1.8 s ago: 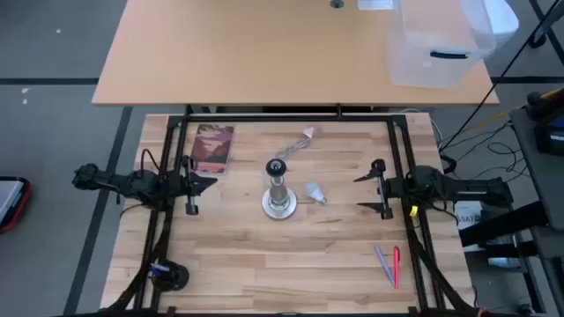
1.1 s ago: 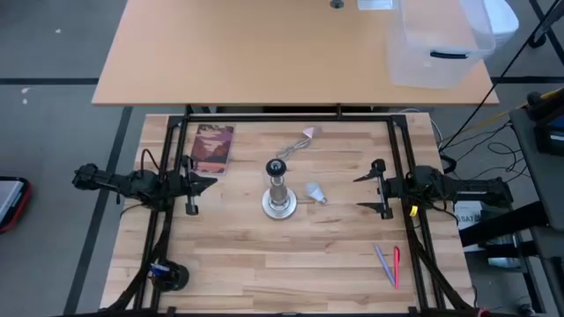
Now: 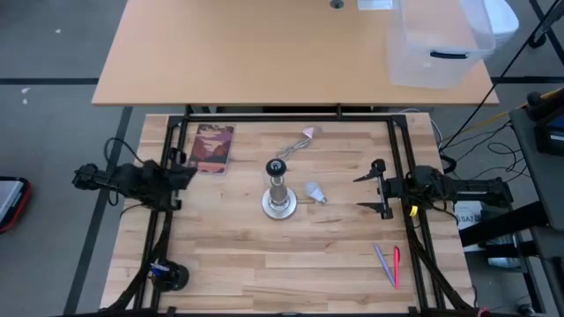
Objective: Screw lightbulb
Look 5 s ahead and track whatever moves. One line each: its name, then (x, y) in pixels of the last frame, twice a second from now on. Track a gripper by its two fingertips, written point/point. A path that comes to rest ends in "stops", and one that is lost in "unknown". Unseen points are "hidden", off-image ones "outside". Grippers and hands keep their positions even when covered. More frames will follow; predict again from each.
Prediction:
robot's left gripper: (201, 173)/(201, 173) (204, 154)/(204, 154) (232, 158)/(232, 158) (263, 171)/(263, 177) (275, 179)/(277, 198) (285, 180)/(287, 194) (287, 184)/(288, 193) (287, 184)/(288, 194) (287, 182)/(288, 192) stops
robot's right gripper: (356, 203)/(353, 182) (356, 203)/(353, 182) (356, 203)/(353, 182) (356, 203)/(353, 182) (356, 203)/(353, 182) (356, 203)/(353, 182) (356, 203)/(353, 182) (357, 203)/(353, 181) (363, 174)/(360, 157) (327, 175)/(327, 156) (322, 197)/(316, 177)

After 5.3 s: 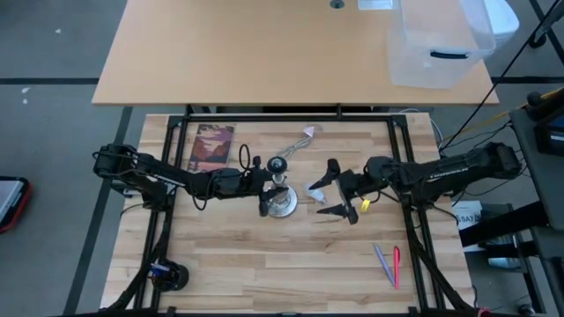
white lightbulb: (315, 192) (315, 192) (315, 192) (315, 192) (317, 192) (317, 188) (314, 163) (312, 143) (303, 141) (285, 148) (273, 152)
robot's right gripper: (316, 211)/(309, 189) (309, 208)/(304, 188) (305, 194)/(312, 178) (305, 192)/(315, 178) (308, 193)/(317, 180) (307, 191)/(315, 180) (307, 161)/(316, 149) (304, 145)/(311, 129) (300, 150)/(303, 128) (274, 157)/(275, 134) (267, 161)/(267, 138)

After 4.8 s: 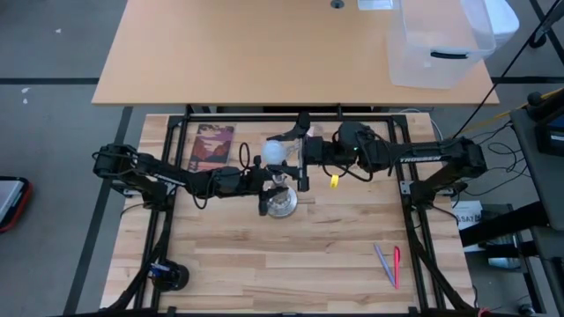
robot's right gripper: (267, 161)/(267, 138) (267, 161)/(268, 138) (267, 160)/(268, 137) (267, 159)/(269, 137) (267, 159)/(270, 139) (268, 161)/(274, 141) (264, 163)/(272, 143) (264, 163)/(275, 145) stops

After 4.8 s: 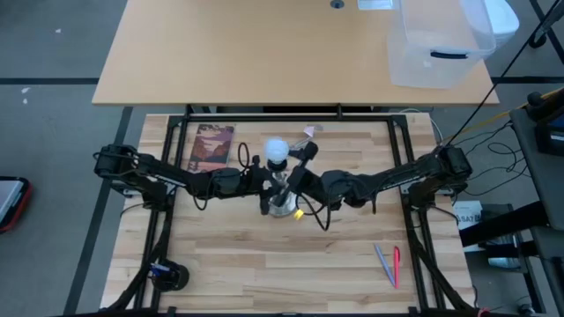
robot's right gripper: (262, 168)/(275, 148) (267, 164)/(281, 143) (269, 161)/(283, 140) (268, 162)/(282, 140) (266, 158)/(281, 136) (265, 161)/(278, 138) (268, 158)/(281, 140) (270, 156)/(282, 139) (267, 159)/(283, 137) (267, 156)/(283, 133) (268, 155)/(285, 130)

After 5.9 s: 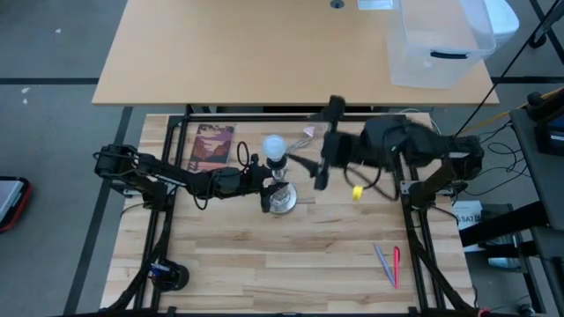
white lightbulb: (274, 147) (274, 147) (275, 148) (276, 146) (280, 144) (300, 147) (304, 149) (308, 147) stops
silver lamp with black socket: (279, 184) (280, 184) (280, 185) (280, 184) (282, 184) (298, 185) stops
robot's left gripper: (285, 173)/(287, 182) (285, 175)/(287, 184) (285, 176)/(287, 185) (286, 175)/(288, 184) (288, 174)/(290, 183) (305, 177)/(306, 187) stops
robot's right gripper: (285, 150)/(292, 117) (293, 147)/(298, 116) (298, 153)/(299, 123) (297, 153)/(298, 123) (296, 152)/(298, 122) (301, 156)/(302, 126) (310, 159)/(311, 130) (308, 158)/(309, 128) (308, 158)/(310, 128) (311, 160)/(313, 131) (309, 152)/(314, 125)

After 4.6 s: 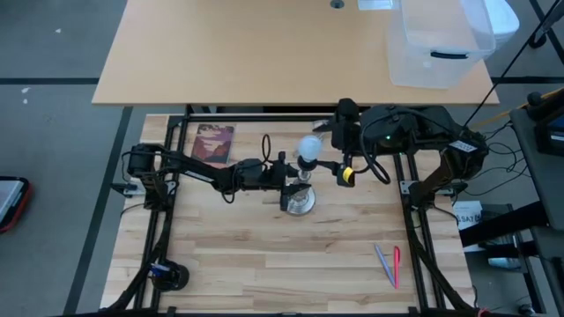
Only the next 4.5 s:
white lightbulb: (309, 148) (310, 148) (309, 147) (309, 146) (308, 144) (304, 145) (300, 147) stops
robot's right gripper: (311, 159)/(314, 130) (308, 152)/(313, 125) (304, 157)/(309, 130) (303, 154)/(308, 135) (301, 149)/(309, 132) (294, 157)/(304, 138) (294, 160)/(302, 136) (297, 156)/(305, 134) (304, 153)/(312, 130) (306, 153)/(314, 130)

